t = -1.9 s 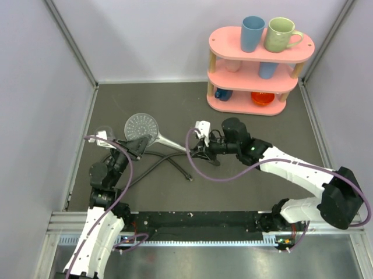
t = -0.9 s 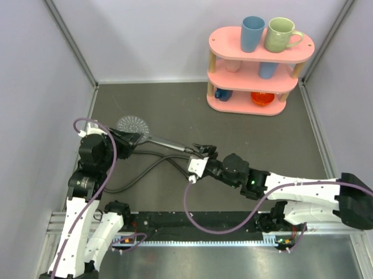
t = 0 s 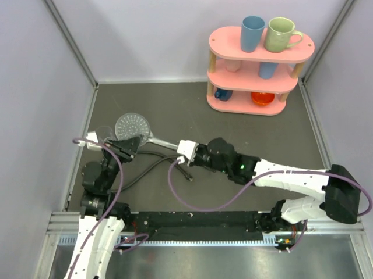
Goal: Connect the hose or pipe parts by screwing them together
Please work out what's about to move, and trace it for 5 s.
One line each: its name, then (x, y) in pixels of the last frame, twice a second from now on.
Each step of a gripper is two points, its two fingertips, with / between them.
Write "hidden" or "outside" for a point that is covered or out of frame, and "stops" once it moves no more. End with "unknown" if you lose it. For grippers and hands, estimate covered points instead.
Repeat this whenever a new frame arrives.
gray shower head: (146, 134) (154, 133) (144, 124) (143, 135) (142, 134) (149, 127) (152, 129) (151, 132) (145, 131) stops
robot's left gripper: (140, 136)/(142, 134) (149, 132)/(150, 133) (137, 127)/(139, 125) (132, 140)/(134, 135) (132, 138)/(134, 134) (145, 127)/(147, 127) (151, 132)/(153, 132) (142, 132)/(144, 129) (137, 142)/(139, 139) (139, 134)/(141, 132) (148, 130)/(150, 131)
robot's right gripper: (183, 151)/(184, 147) (188, 158)/(189, 154) (193, 161)/(199, 146) (183, 156)/(188, 145) (179, 150)/(179, 149) (186, 148)/(187, 146) (185, 157)/(187, 149) (181, 161)/(187, 145) (181, 154)/(181, 151) (180, 151)/(181, 147) (185, 158)/(185, 155)

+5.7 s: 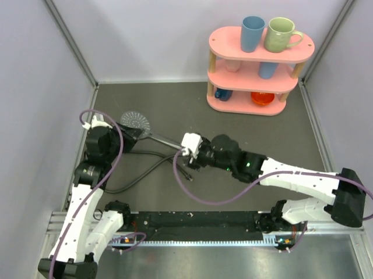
gray shower head: (148, 130) (147, 138) (152, 132) (160, 128) (160, 131) (156, 135) (156, 138) (157, 139) (157, 139) (157, 138) (162, 135)
robot's left gripper: (141, 133)/(143, 130) (139, 141)/(142, 137) (147, 135)/(149, 133) (158, 128)/(159, 129) (157, 134)/(159, 132) (150, 140)/(152, 137) (150, 143)/(152, 139) (152, 145)/(154, 142) (152, 145)/(154, 142) (152, 146)/(154, 142) (158, 140)/(159, 139)
robot's right gripper: (182, 158)/(188, 143) (185, 152)/(186, 150) (188, 153)/(189, 149) (196, 158)/(196, 155) (191, 160)/(196, 145) (191, 155)/(194, 146) (193, 151)/(193, 150) (196, 151)/(200, 143) (196, 165)/(199, 153) (197, 156)/(197, 154) (202, 153)/(202, 151)

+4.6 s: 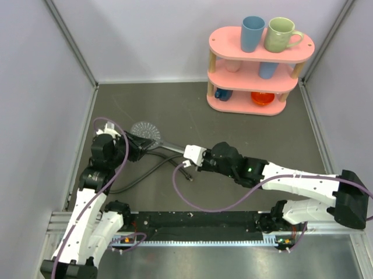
gray shower head: (157, 138) (164, 135) (162, 131) (159, 137) (160, 139) (163, 135) (165, 132) (162, 132) (160, 135) (162, 135) (169, 134)
robot's left gripper: (152, 143)/(154, 140) (159, 137)/(160, 137) (156, 134)/(158, 131) (150, 144)/(152, 139) (150, 143)/(152, 139) (160, 133)/(161, 133) (161, 137)/(162, 136) (155, 137)/(157, 134) (154, 141)/(156, 138) (156, 140)/(157, 137) (164, 137)/(165, 136)
robot's right gripper: (196, 156)/(197, 153) (201, 154)/(202, 152) (205, 152)/(211, 140) (196, 156)/(200, 144) (196, 153)/(197, 150) (200, 153)/(201, 150) (201, 154)/(205, 142) (197, 155)/(203, 143) (197, 156)/(201, 145) (197, 154)/(197, 152) (203, 157)/(204, 153)

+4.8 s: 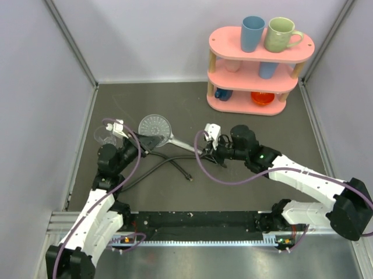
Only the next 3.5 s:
gray shower head: (167, 135) (175, 133) (187, 128) (189, 134) (186, 135) (180, 137) stops
robot's left gripper: (161, 138)/(162, 136) (169, 134)/(171, 132) (181, 127)/(182, 125) (180, 134)/(184, 129) (171, 137)/(181, 128) (161, 123)/(175, 123) (160, 141)/(170, 151) (160, 142)/(169, 153)
robot's right gripper: (201, 155)/(202, 152) (208, 158)/(220, 141) (217, 156)/(233, 141) (224, 154)/(242, 140) (227, 156)/(244, 142) (232, 161)/(248, 149) (239, 160)/(256, 150) (239, 161)/(255, 151)

